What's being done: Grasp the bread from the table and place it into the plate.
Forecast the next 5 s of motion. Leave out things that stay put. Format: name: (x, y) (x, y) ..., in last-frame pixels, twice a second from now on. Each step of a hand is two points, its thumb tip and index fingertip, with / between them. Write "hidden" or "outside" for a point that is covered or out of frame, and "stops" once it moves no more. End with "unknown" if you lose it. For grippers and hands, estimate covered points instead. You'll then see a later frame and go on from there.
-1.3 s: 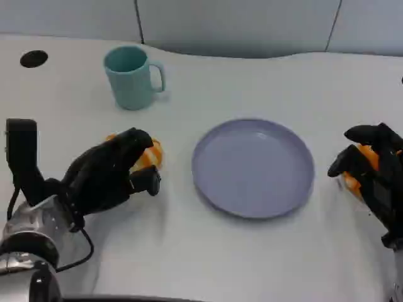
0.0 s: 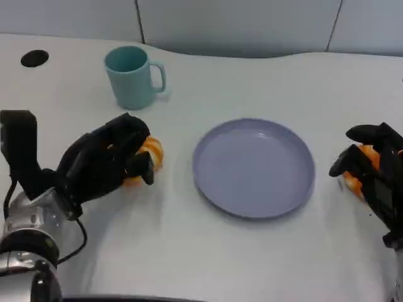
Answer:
orange-striped ring bread: (129, 158) (129, 158) (129, 158) (129, 158) (130, 158) (131, 156) (134, 155) (136, 153) (139, 146) (149, 113) (171, 90)
hand on the left: (150, 181)/(147, 133) (158, 146)/(156, 92) (150, 138)/(153, 85) (133, 162)/(140, 119) (129, 173)/(137, 134) (131, 172)/(142, 131) (134, 170)/(144, 131) (136, 168)/(147, 130) (141, 159)/(150, 121) (153, 128)/(162, 84) (192, 102)/(203, 64)

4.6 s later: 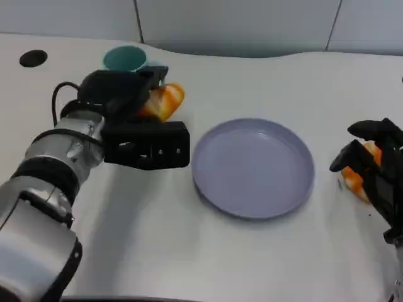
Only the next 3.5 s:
orange-striped ring bread: (152, 105) (176, 87) (197, 116) (219, 144) (232, 162) stops
hand on the left: (156, 121)/(165, 75) (201, 97)/(213, 62) (210, 102)/(227, 60) (219, 107)/(242, 59) (208, 111)/(220, 62) (166, 113)/(142, 72) (158, 169)/(140, 131) (157, 164)/(136, 127)

